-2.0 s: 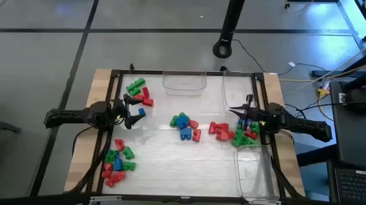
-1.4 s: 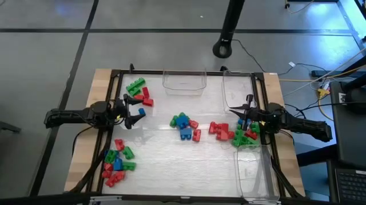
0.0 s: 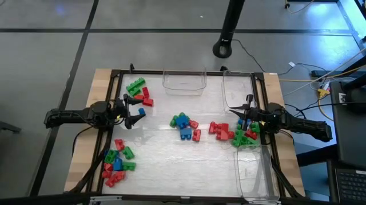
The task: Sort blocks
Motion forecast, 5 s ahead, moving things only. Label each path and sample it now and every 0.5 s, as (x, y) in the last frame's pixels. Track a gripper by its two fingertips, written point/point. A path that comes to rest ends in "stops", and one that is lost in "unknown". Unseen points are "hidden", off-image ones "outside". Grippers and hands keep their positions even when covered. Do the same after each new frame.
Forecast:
robot's left gripper: (144, 101)/(145, 115) (144, 101)/(145, 115) (144, 101)/(145, 115) (143, 99)/(144, 113) (142, 98)/(143, 111) (140, 94)/(142, 106) (147, 93)/(151, 106) (166, 96)/(170, 111) (181, 109)/(185, 123) (181, 112)/(186, 125) (180, 112)/(185, 125)
robot's right gripper: (229, 110)/(229, 109) (229, 110)/(229, 109) (229, 110)/(229, 109) (229, 110)/(229, 109) (230, 107)/(230, 106) stops

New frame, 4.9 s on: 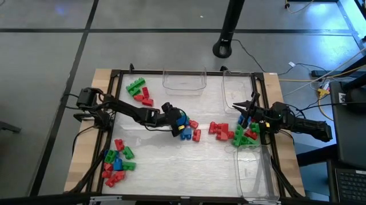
blue block: (182, 122) (182, 122) (180, 123) (175, 125) (169, 127) stops

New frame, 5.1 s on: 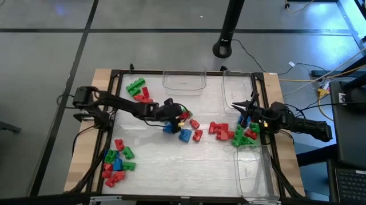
red block: (182, 116) (180, 86) (175, 73) (173, 78) (172, 88) stops
robot's left gripper: (184, 112)/(185, 116) (178, 80)/(181, 84) (172, 71)/(176, 74) (172, 70)/(177, 76) (161, 86)/(166, 93) (148, 98)/(153, 105) (148, 98)/(151, 106) (147, 97)/(149, 105) (149, 97)/(150, 103) (149, 99)/(149, 99) (155, 100)/(156, 100)

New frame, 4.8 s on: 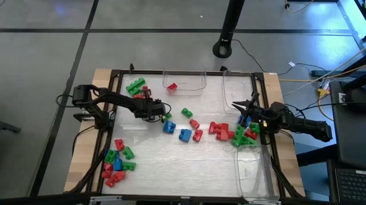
red block: hidden hidden (175, 77) (176, 76) (177, 82) (190, 80) (193, 79) stops
robot's left gripper: (152, 101)/(152, 101) (163, 96)/(163, 96) (178, 79)/(178, 79) (175, 71)/(176, 72) (168, 71)/(173, 77) (156, 81)/(162, 86) (145, 89)/(151, 93) (147, 92)/(153, 95) (146, 93)/(153, 97) (148, 93)/(152, 96) (150, 94)/(150, 94)

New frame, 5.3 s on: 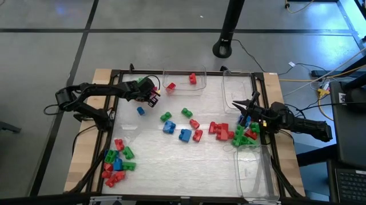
red block: (153, 92) (153, 92) (153, 93) (152, 93) (152, 94) (153, 94) hidden (165, 87) (169, 82) (177, 75) (186, 82)
robot's left gripper: (150, 94)/(150, 94) (150, 94)/(150, 94) (148, 97)/(148, 97) (150, 97)/(152, 98) (148, 95)/(152, 99) (149, 97)/(153, 101) (151, 98)/(151, 98) (158, 94)/(158, 95) (175, 82)/(175, 82) (177, 78)/(177, 79) (173, 76)/(177, 82)

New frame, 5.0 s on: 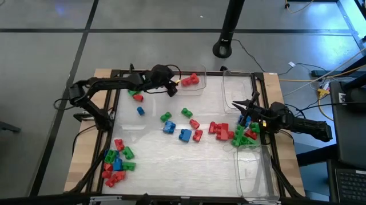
red block: (138, 97) (138, 97) hidden hidden hidden hidden hidden hidden hidden (169, 86) (172, 78)
robot's left gripper: (173, 76)/(177, 82) (152, 86)/(158, 93) (146, 94)/(152, 99) (138, 95)/(143, 100) (137, 95)/(142, 100) (135, 94)/(141, 99) (136, 95)/(137, 96) (140, 97)/(140, 97) (157, 90)/(157, 90) (172, 80)/(172, 80) (172, 74)/(172, 75)

